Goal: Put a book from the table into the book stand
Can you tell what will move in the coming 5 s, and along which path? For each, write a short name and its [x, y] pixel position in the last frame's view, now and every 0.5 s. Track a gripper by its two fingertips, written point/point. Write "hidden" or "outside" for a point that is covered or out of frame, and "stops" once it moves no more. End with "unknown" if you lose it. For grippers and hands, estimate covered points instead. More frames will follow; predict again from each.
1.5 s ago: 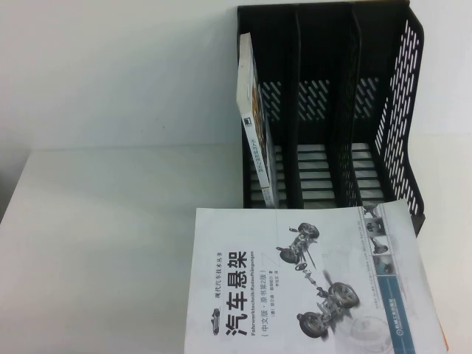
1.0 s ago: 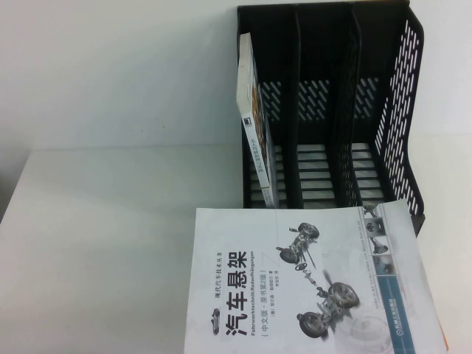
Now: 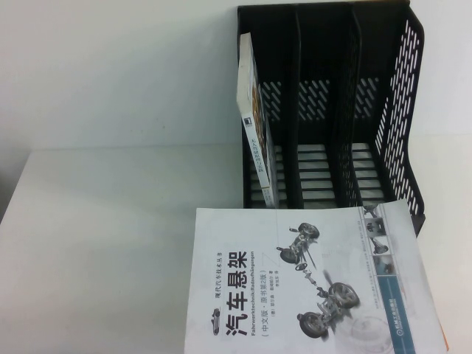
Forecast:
white car suspension book: [308, 282] [308, 282] [308, 282] [308, 282] [308, 282] [308, 282] [308, 282] [289, 280] [285, 280] stops
robot's left gripper: outside outside outside outside outside [51, 245]/[51, 245] [148, 240]/[148, 240] [163, 225]/[163, 225] [158, 238]/[162, 236] [107, 246]/[122, 234] [102, 258]/[117, 245]
robot's right gripper: outside outside outside outside outside outside [451, 299]/[451, 299] [408, 301]/[408, 301] [404, 297]/[404, 297] [407, 300]/[407, 300] [419, 296]/[419, 296]

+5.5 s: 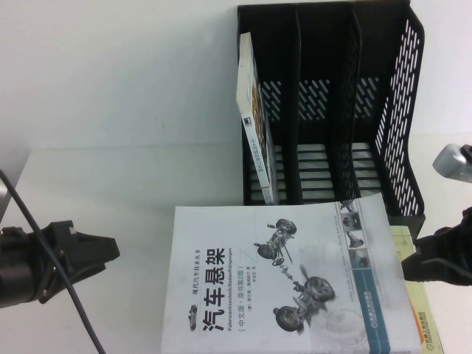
white car suspension book: [285, 280] [285, 280] [266, 278] [248, 276] [228, 274] [227, 274] [227, 274] [223, 272] [213, 265] [196, 258] [189, 245]
robot's left gripper: [114, 256]/[125, 245] [118, 258]/[127, 248] [118, 256]/[128, 245] [111, 253]/[128, 223] [122, 249]/[136, 222] [124, 268]/[138, 238] [166, 281]/[180, 250] [187, 282]/[196, 267] [169, 230]/[180, 217] [171, 207]/[188, 198] [165, 222]/[186, 219]
robot's right gripper: [403, 272]/[403, 272] [414, 282]/[414, 282] [379, 286]/[379, 286] [368, 279]/[368, 279] [344, 277]/[344, 277] [344, 277]/[344, 277] [344, 275]/[344, 275] [339, 276]/[339, 276] [355, 278]/[355, 278] [380, 245]/[380, 245] [381, 233]/[381, 233]

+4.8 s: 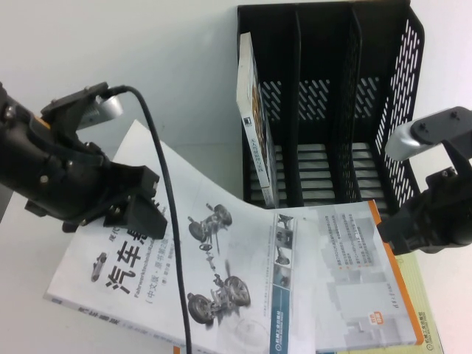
white car suspension book: [192, 254] [186, 233] [186, 232] [176, 214] [195, 174] [232, 118] [263, 76] [288, 79] [290, 95] [293, 111] [297, 112]
robot's left gripper: [157, 239]/[178, 236] [172, 186]/[181, 184] [174, 185]/[183, 183] [170, 157]/[179, 156] [184, 154]/[193, 151] [217, 57]/[225, 52] [250, 19]/[258, 12] [290, 31]/[299, 26] [301, 58]/[310, 53] [303, 78]/[317, 72] [295, 20]/[320, 13]
robot's right gripper: [381, 233]/[381, 233] [381, 233]/[381, 233] [381, 232]/[381, 232] [381, 232]/[381, 232] [429, 172]/[429, 172] outside outside outside outside outside outside

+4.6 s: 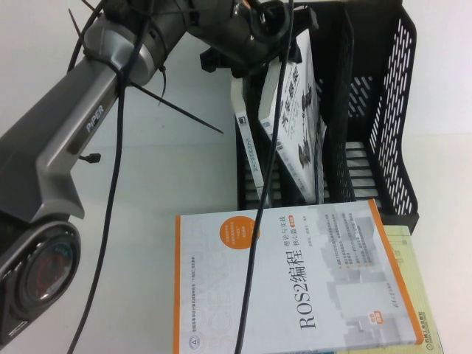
white car suspension book: [294, 114] [298, 112] [302, 109] [307, 107] stops
robot's left gripper: [301, 73]/[326, 62] [284, 1]/outside outside [199, 79]/[199, 79] [186, 166]/[187, 167] [151, 185]/[151, 185] outside outside outside outside outside

